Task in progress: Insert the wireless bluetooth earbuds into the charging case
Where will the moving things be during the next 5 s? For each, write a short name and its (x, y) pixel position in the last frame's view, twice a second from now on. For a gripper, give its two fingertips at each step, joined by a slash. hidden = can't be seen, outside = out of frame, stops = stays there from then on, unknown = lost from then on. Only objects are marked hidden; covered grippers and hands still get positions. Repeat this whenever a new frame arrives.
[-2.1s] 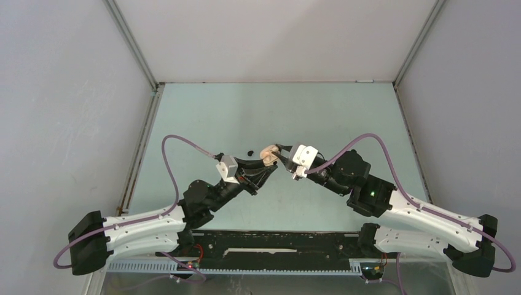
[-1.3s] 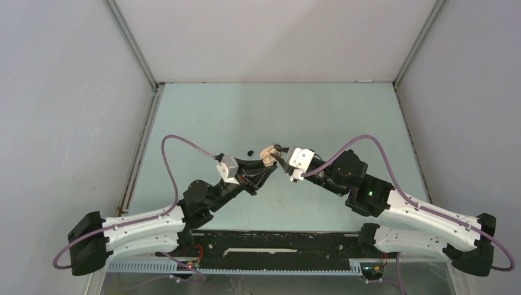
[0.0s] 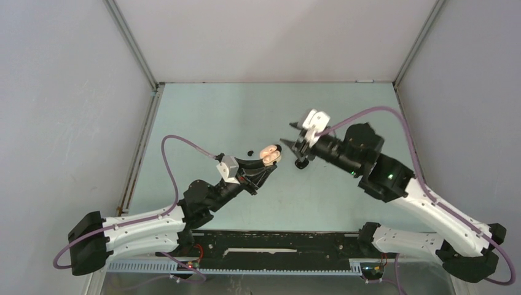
pale pink charging case: (270, 155) (277, 160) (284, 172) (290, 184) (298, 189) (307, 188) (308, 178) (306, 180) stops
robot's left gripper: (274, 162)/(276, 164) (279, 166)/(281, 169) (286, 179)/(287, 182) (290, 191)/(291, 194) (296, 197)/(297, 200) (305, 193)/(306, 196) (306, 181)/(308, 182) (300, 186)/(307, 188) (268, 160)/(282, 164) (263, 144)/(277, 146) (274, 157)/(288, 159)
robot's right gripper: (281, 138)/(289, 124) (314, 133)/(333, 115) (318, 181)/(326, 159) (314, 199)/(313, 175) (310, 210)/(305, 186) (312, 211)/(308, 186) (314, 179)/(325, 159) (316, 175)/(328, 157) stops

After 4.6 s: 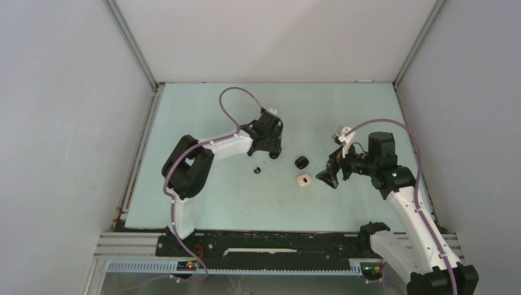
black oval charging case: (275, 152) hidden hidden (278, 152) (279, 158) (279, 163) (278, 165) (278, 169) (278, 171) hidden hidden
robot's left gripper: (264, 146)/(278, 148) (279, 161)/(293, 164) (272, 142)/(287, 144) (278, 135)/(289, 136) (276, 152)/(283, 153) (274, 149)/(284, 152) (282, 149)/(291, 152) (278, 165)/(287, 170) (274, 169)/(284, 175) (277, 171)/(283, 176) (292, 181)/(296, 189)
robot's right gripper: (316, 175)/(329, 157) (317, 175)/(329, 157) (317, 176)/(329, 158) (317, 176)/(329, 158) (317, 176)/(329, 158) (317, 176)/(329, 158) (317, 177)/(329, 158) (317, 178)/(329, 159) (317, 179)/(328, 160) (317, 177)/(329, 160) (315, 173)/(323, 166)

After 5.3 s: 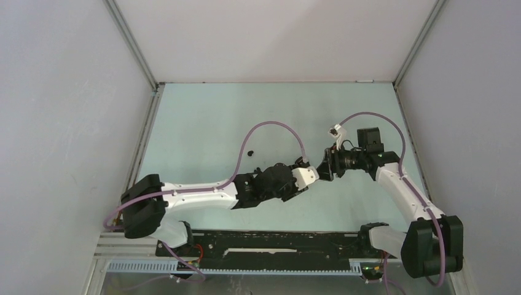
black oval charging case: hidden hidden hidden (304, 181) (304, 181) (304, 181) (304, 186) (302, 195) stops
robot's left gripper: (296, 180)/(300, 188) (301, 179)/(305, 187) (297, 175)/(304, 187) (282, 175)/(291, 185) (306, 185)/(308, 191) (305, 182)/(306, 186) (303, 186)/(304, 190) (300, 198)/(301, 203) (299, 200)/(300, 204) (299, 198)/(300, 204) (297, 195)/(298, 202)
robot's right gripper: (311, 176)/(317, 171) (305, 182)/(308, 179) (307, 182)/(308, 180) (309, 182)/(310, 178) (309, 183)/(309, 179) (309, 183)/(309, 179) (311, 191)/(311, 178) (307, 204)/(306, 189) (304, 206)/(303, 197) (304, 202)/(303, 197) (304, 201)/(304, 196)

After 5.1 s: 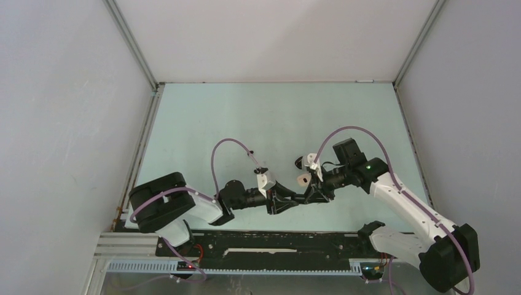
black oval charging case: (300, 198) (300, 197) (300, 197) (300, 197) (301, 197) (294, 189) (266, 170) (238, 161) (232, 157) stops
robot's left gripper: (297, 194)/(299, 202) (297, 197)/(298, 202) (298, 197)/(299, 203) (299, 198)/(299, 203) (299, 199)/(300, 203) (295, 195)/(296, 199) (262, 171)/(265, 175) (235, 166)/(239, 168) (230, 162)/(234, 164) stops
robot's right gripper: (305, 201)/(304, 196) (305, 200)/(305, 195) (305, 200)/(305, 195) (305, 200)/(305, 195) (306, 192)/(307, 185) (311, 183)/(313, 175) (299, 181)/(300, 177) (269, 188)/(268, 185) (257, 177)/(256, 173) stops

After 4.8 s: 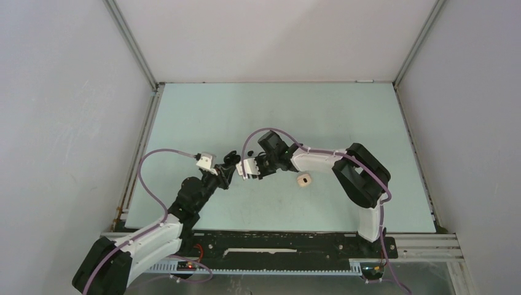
black oval charging case: (232, 158) (232, 159) (232, 159) (232, 160) (233, 161) (236, 164) (257, 173) (268, 183) (272, 188) stops
black earbud: hidden hidden hidden hidden hidden (259, 177) (269, 187) stops
robot's left gripper: (231, 164)/(234, 165) (231, 165)/(234, 166) (231, 165)/(235, 166) (231, 165)/(235, 166) (231, 166)/(235, 167) (235, 169)/(239, 171) (256, 178)/(258, 181) (267, 187)/(268, 191) (268, 191)/(270, 195) stops
robot's right gripper: (257, 172)/(256, 168) (258, 174)/(257, 171) (259, 175)/(257, 171) (259, 174)/(257, 171) (256, 173)/(255, 170) (259, 171)/(259, 170) (269, 186)/(269, 186) (270, 188)/(270, 187) (268, 185)/(268, 185) (266, 188)/(266, 188) (265, 190)/(265, 188)

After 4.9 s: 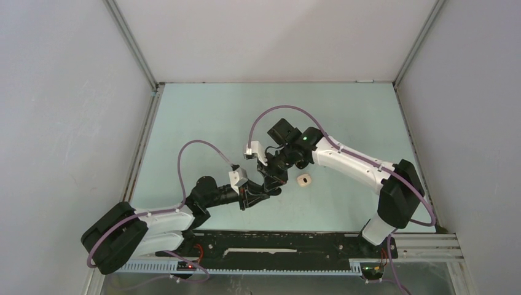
black oval charging case: (272, 188) (272, 188) (252, 166) (229, 157) (218, 154) (217, 153) (217, 154) (217, 154) (217, 154) (219, 155) (225, 157)
black earbud: (270, 190) (271, 191) (251, 169) (228, 160) (218, 156) (217, 156) (217, 156) (217, 156) (217, 156) (219, 157) (225, 159)
black earbud: hidden (250, 153) (250, 153) (250, 153) (250, 153) (250, 153) (250, 154) (249, 155) (249, 157) (254, 162) (273, 167)
robot's left gripper: (268, 191)/(270, 195) (268, 191)/(270, 195) (253, 172)/(255, 175) (225, 162)/(229, 164) (217, 160)/(221, 160) (217, 160)/(221, 161) (217, 160)/(221, 161) (217, 161)/(221, 161) (218, 161)/(222, 161) stops
robot's right gripper: (265, 190)/(265, 189) (268, 187)/(268, 183) (283, 141)/(284, 139) (266, 150)/(267, 148) (250, 140)/(251, 138) (249, 148)/(249, 146) (250, 152)/(250, 150) (250, 154)/(249, 150) (249, 156)/(248, 152) (252, 160)/(252, 158) (281, 167)/(282, 167)

